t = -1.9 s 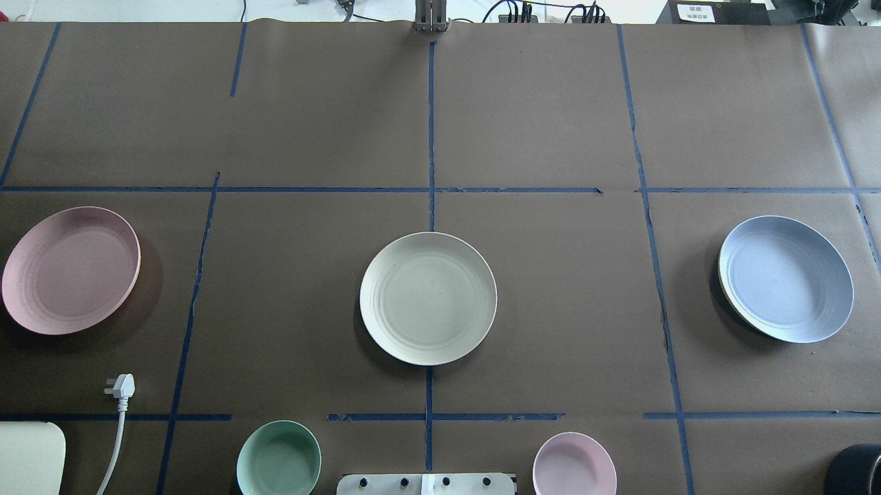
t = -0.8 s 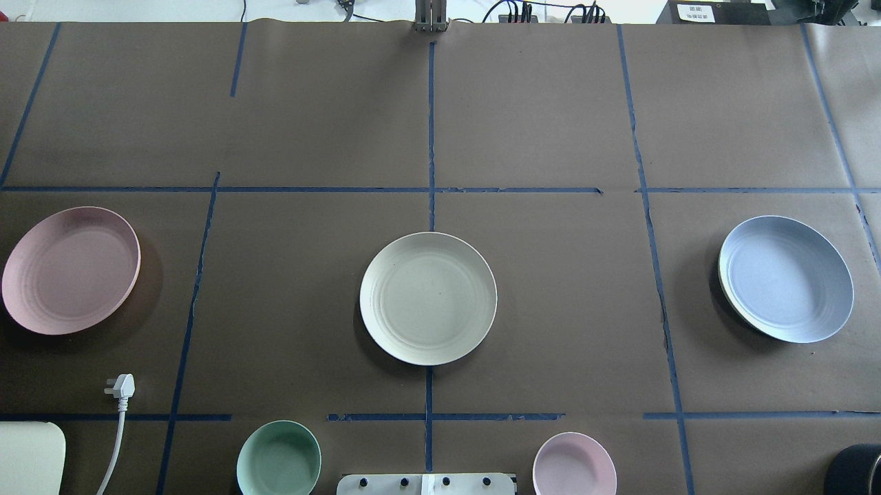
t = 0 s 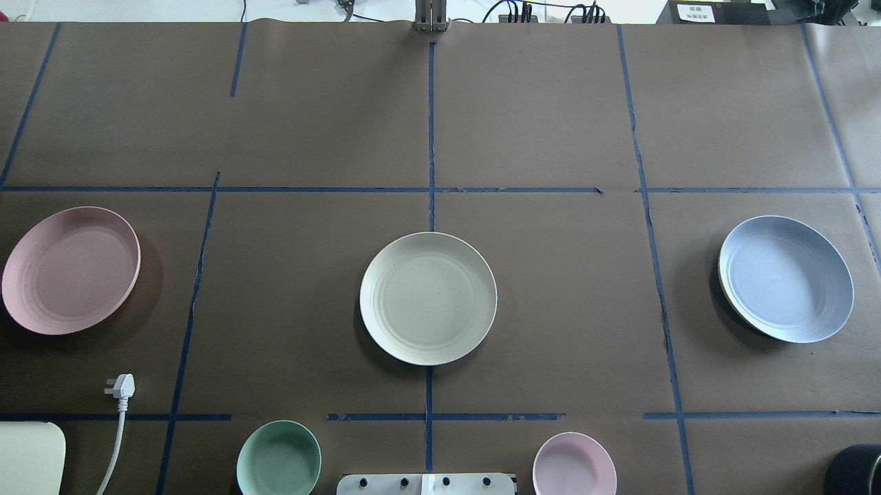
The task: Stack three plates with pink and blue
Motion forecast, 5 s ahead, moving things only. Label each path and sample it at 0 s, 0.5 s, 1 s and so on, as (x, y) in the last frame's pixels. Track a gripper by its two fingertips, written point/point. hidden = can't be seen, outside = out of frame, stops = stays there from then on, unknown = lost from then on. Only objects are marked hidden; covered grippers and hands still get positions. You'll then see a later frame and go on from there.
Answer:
pink plate: (72, 271) (72, 271) (72, 271) (72, 271) (72, 271) (72, 271) (72, 271) (115, 247) (241, 236) (366, 268) (407, 294)
robot's left gripper: outside outside outside outside/(2, 258) outside/(25, 261) outside/(34, 266) (9, 274)/(30, 273) (42, 255)/(46, 255) (163, 226)/(165, 225) (304, 274)/(306, 274) (339, 299)/(342, 298)

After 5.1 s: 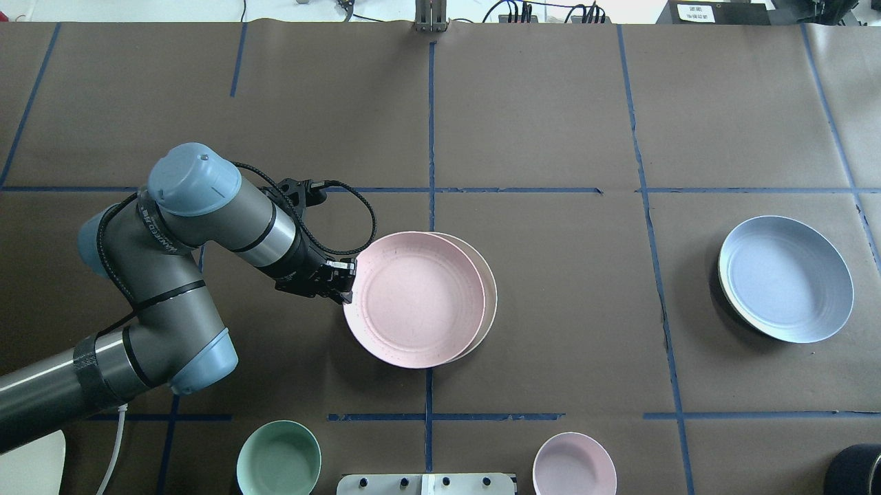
blue plate: (786, 279) (786, 279) (786, 279) (786, 279) (784, 279) (779, 279) (670, 233) (531, 222) (449, 263) (432, 288) (429, 295)
robot's left gripper: (345, 300)/(348, 299) (337, 279)/(365, 275) (282, 262)/(331, 252) (274, 263)/(323, 250) (273, 263)/(322, 249) (272, 262)/(322, 248) (257, 265)/(307, 251) (250, 259)/(299, 244) (249, 257)/(299, 242) (249, 257)/(299, 242) (226, 258)/(276, 243)
robot's right gripper: outside outside outside (840, 262)/outside (816, 269)/(852, 267) (821, 269)/(830, 269) (733, 232)/(735, 232) (579, 226)/(581, 227) (510, 270)/(512, 271) (491, 284)/(495, 285) (501, 264)/(541, 276)

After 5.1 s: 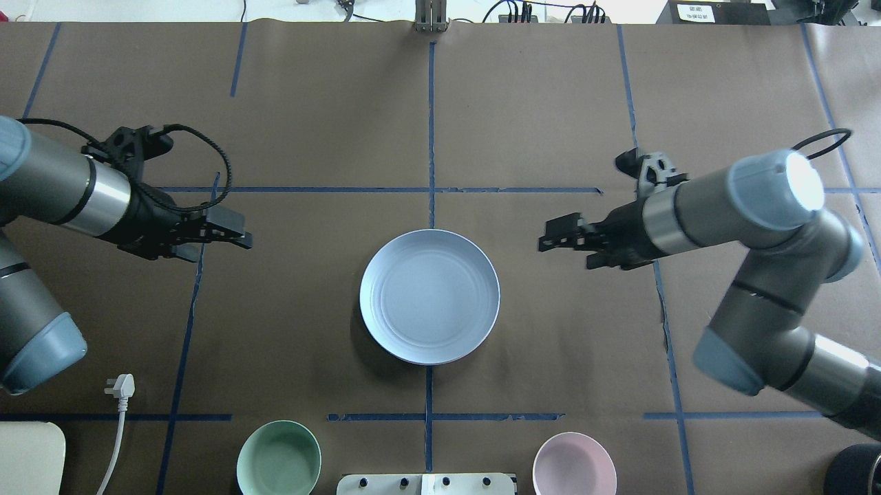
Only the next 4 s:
robot's left gripper: (199, 256)/(248, 243) (52, 240)/(102, 245) outside outside outside outside outside outside outside
robot's right gripper: (543, 246)/(586, 262) (745, 200)/(788, 204) outside outside outside stops

